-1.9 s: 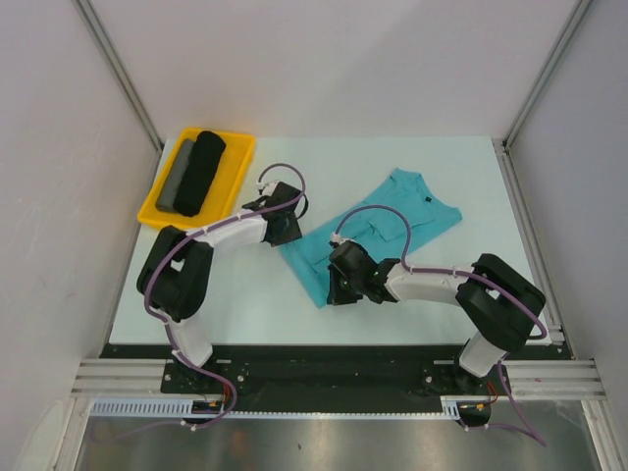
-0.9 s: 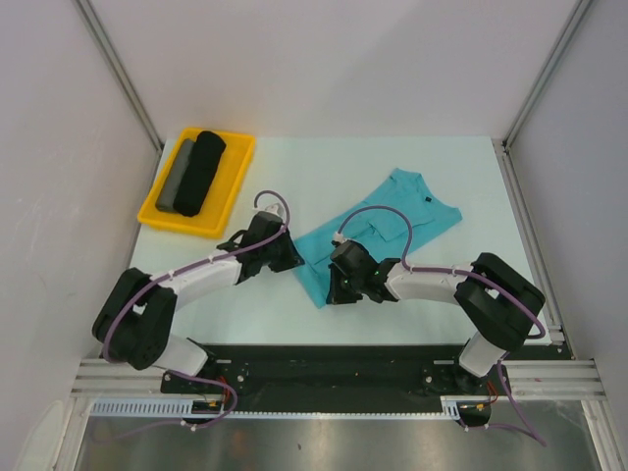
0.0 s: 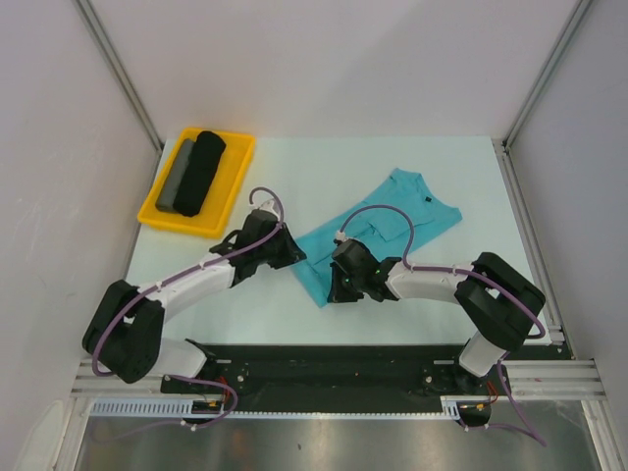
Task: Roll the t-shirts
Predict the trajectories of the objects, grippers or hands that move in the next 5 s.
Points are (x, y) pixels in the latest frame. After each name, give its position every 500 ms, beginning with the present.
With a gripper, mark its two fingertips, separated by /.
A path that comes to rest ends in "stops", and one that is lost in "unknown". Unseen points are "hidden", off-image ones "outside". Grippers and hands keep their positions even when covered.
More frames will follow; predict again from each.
robot's left gripper: (303, 257)/(305, 256) (301, 270)/(301, 270) (305, 265)/(305, 265) (307, 265)/(307, 265) (307, 263)/(308, 263) (307, 263)/(308, 263) (307, 262)/(308, 262) (306, 255)/(312, 253) (293, 244)/(302, 240) (288, 262)/(303, 255) (286, 257)/(297, 250)
robot's right gripper: (330, 299)/(330, 299) (330, 299)/(330, 299) (330, 296)/(339, 294) (311, 293)/(322, 286) (309, 298)/(320, 287) (310, 298)/(323, 285) (315, 296)/(325, 286) (320, 294)/(320, 294) (323, 289)/(324, 288) stops

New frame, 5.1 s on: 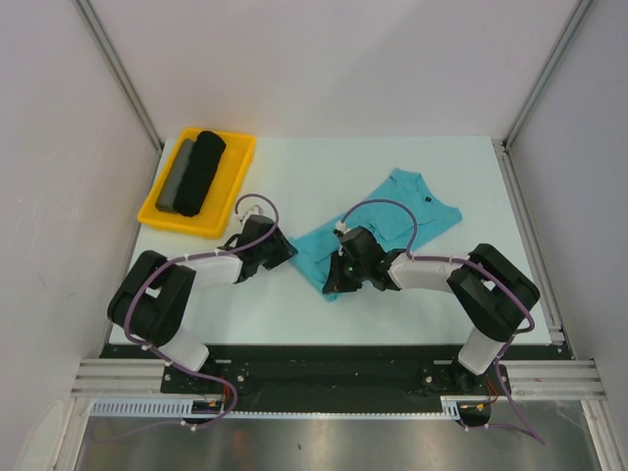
robot's left gripper: (285, 257)/(295, 251) (283, 260)/(283, 260) (280, 262)/(280, 262) (281, 262)/(281, 262) (280, 261)/(280, 261) (281, 262)/(281, 262) (276, 243)/(288, 239) (282, 252)/(290, 249) (290, 256)/(297, 253) stops
robot's right gripper: (325, 291)/(325, 291) (320, 297)/(321, 297) (316, 305)/(327, 300) (293, 297)/(305, 285) (297, 289)/(308, 277) (302, 288)/(308, 281) (303, 278)/(306, 276) (313, 274)/(315, 274) (306, 276)/(317, 275) (307, 287)/(326, 284) (314, 295)/(331, 291)

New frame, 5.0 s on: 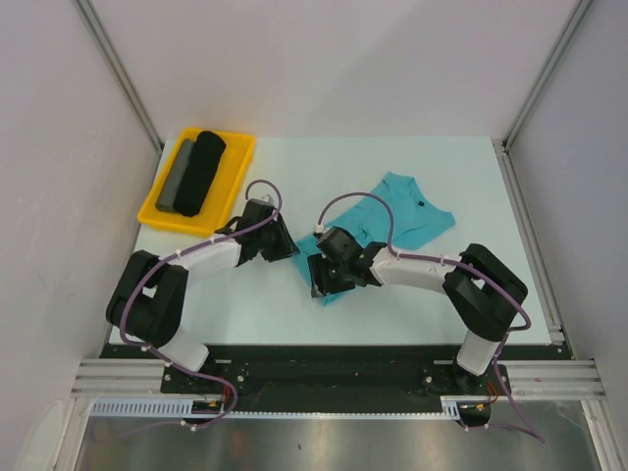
robot's left gripper: (291, 254)/(298, 251) (291, 255)/(298, 251) (296, 251)/(301, 249) (305, 258)/(308, 257) (310, 257)/(313, 256) (312, 255)/(315, 254) (306, 247)/(316, 243) (288, 257)/(301, 251) (292, 254)/(305, 246) (296, 248)/(300, 246) (287, 260)/(289, 260)
robot's right gripper: (314, 294)/(330, 290) (325, 299)/(331, 298) (328, 300)/(331, 301) (325, 300)/(334, 301) (334, 286)/(346, 285) (332, 279)/(338, 278) (335, 284)/(338, 284) (335, 284)/(338, 284) (336, 284)/(338, 284) (335, 285)/(337, 284) (332, 301)/(336, 299)

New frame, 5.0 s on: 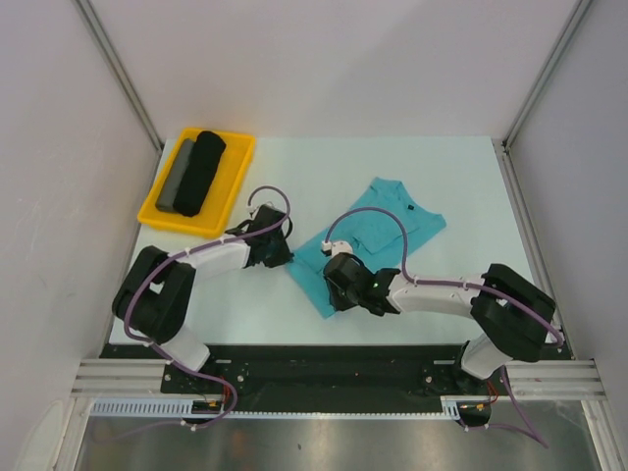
robot's left gripper: (288, 260)/(289, 259) (287, 260)/(289, 259) (288, 259)/(290, 259) (288, 259)/(290, 259) (287, 255)/(298, 251) (293, 246)/(300, 244) (307, 256)/(310, 254) stops
robot's right gripper: (332, 300)/(335, 299) (321, 297)/(334, 289) (300, 301)/(318, 285) (312, 299)/(321, 291) (320, 292)/(327, 288) (324, 288)/(329, 288) (325, 288)/(329, 288) (328, 289)/(340, 289) (340, 300)/(348, 299) (313, 289)/(329, 280) (310, 291)/(324, 278)

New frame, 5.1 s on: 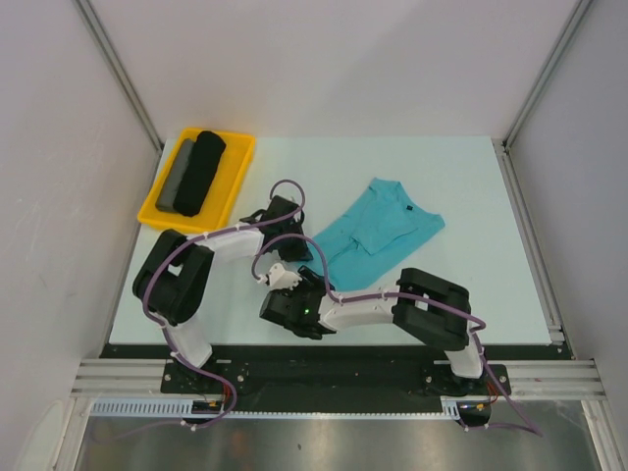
robot's left gripper: (309, 258)/(311, 258) (308, 258)/(312, 256) (298, 227)/(314, 221) (306, 243)/(317, 239) (317, 254)/(322, 252) (318, 253)/(322, 251) (317, 252)/(322, 251) (317, 252)/(322, 251) (316, 252)/(322, 250) (302, 230)/(320, 222) (317, 240)/(328, 236)
robot's right gripper: (311, 291)/(325, 277) (320, 286)/(328, 278) (332, 275)/(341, 271) (332, 276)/(339, 276) (335, 278)/(344, 278) (348, 292)/(352, 292) (333, 287)/(347, 280) (318, 285)/(334, 271) (327, 280)/(336, 272) (334, 268)/(341, 265) (336, 269)/(342, 269)

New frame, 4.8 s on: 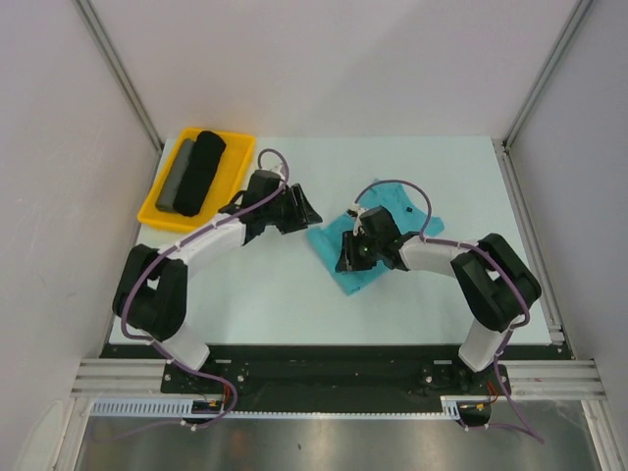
teal t-shirt: (375, 235) (376, 235) (376, 235) (376, 235) (375, 236) (373, 238) (371, 240) (366, 246) stops
robot's left gripper: (308, 226)/(321, 221) (323, 248)/(330, 245) (325, 244)/(331, 242) (326, 243)/(332, 241) (326, 244)/(332, 242) (325, 244)/(335, 240) (307, 221)/(323, 213) (292, 256)/(306, 249) (298, 257)/(310, 252) (313, 247)/(321, 243) (310, 246)/(316, 244)
robot's right gripper: (337, 269)/(343, 269) (336, 269)/(343, 270) (345, 282)/(356, 282) (356, 289)/(370, 287) (331, 277)/(347, 267) (340, 274)/(350, 266) (339, 273)/(347, 269) (324, 286)/(331, 285) (326, 286)/(332, 285) (330, 284)/(337, 285) (333, 282)/(339, 284)

